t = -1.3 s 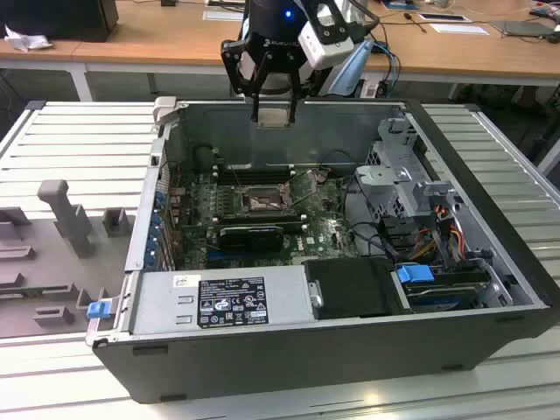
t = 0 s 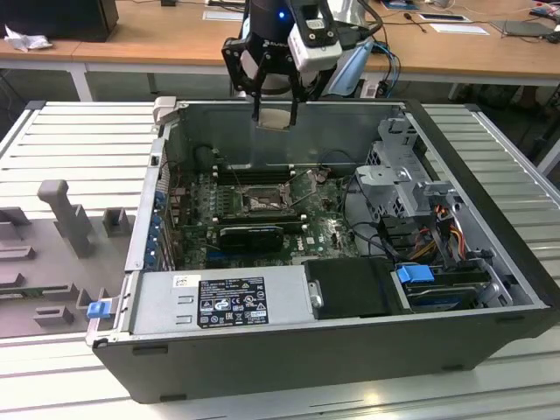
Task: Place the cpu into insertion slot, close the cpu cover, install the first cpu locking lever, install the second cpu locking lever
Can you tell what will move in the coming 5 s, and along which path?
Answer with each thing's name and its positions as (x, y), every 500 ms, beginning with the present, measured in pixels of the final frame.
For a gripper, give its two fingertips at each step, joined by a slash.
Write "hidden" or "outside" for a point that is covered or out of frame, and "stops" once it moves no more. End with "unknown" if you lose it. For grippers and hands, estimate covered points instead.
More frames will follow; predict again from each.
gripper: (290, 123)/(260, 119) (290, 125)/(260, 121) (291, 127)/(261, 121) (291, 129)/(263, 122) (292, 131)/(264, 122) (292, 133)/(265, 123) (292, 134)/(266, 123) (292, 135)/(267, 123) stops

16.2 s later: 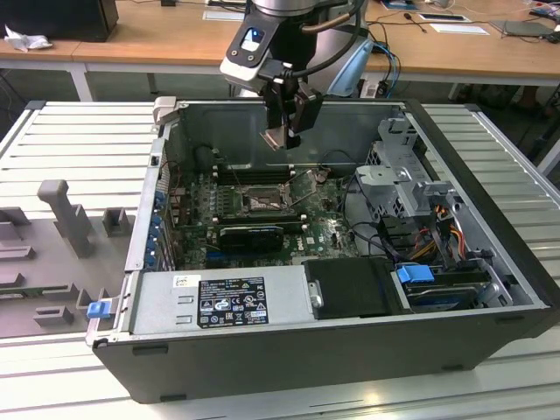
silver CPU chip: (280, 136) (280, 137) (280, 137) (281, 138) (281, 139) (282, 140) (280, 144) (278, 150) (275, 156) (273, 162) (271, 167)
gripper: (290, 148)/(276, 131) (290, 148)/(276, 131) (290, 149)/(277, 132) (290, 149)/(277, 132) (290, 149)/(277, 132) (289, 151)/(279, 133) (287, 157)/(281, 139) (285, 163)/(281, 145) (277, 169)/(273, 150) (274, 174)/(270, 155) (273, 178)/(270, 160)

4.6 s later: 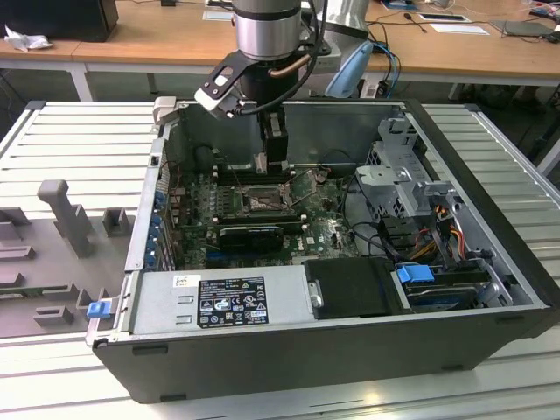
silver CPU chip: (272, 163) (271, 168) (270, 173) (269, 177) (267, 183) (264, 188) (264, 193) (263, 196) stops
gripper: (274, 175)/(270, 156) (273, 179)/(270, 161) (273, 184)/(269, 166) (271, 190)/(268, 172) (269, 195)/(267, 177) (265, 199)/(263, 181) (264, 203)/(262, 186) (264, 207)/(263, 189) stops

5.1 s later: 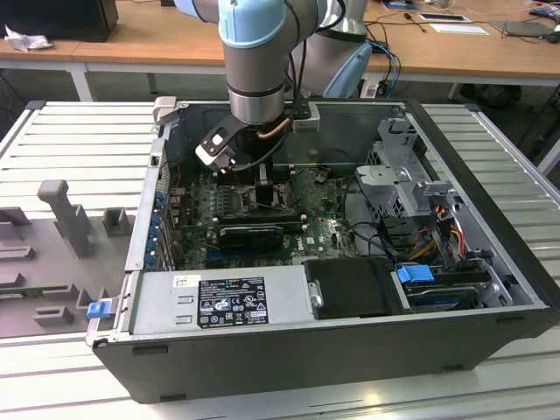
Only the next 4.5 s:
gripper: (265, 210)/(263, 192) (265, 211)/(263, 190) (265, 205)/(264, 190) (265, 196)/(265, 196) (266, 193)/(266, 193) (266, 190)/(266, 190) (270, 190)/(270, 190) (272, 187)/(272, 187) (273, 184)/(273, 184) (275, 183)/(275, 183)

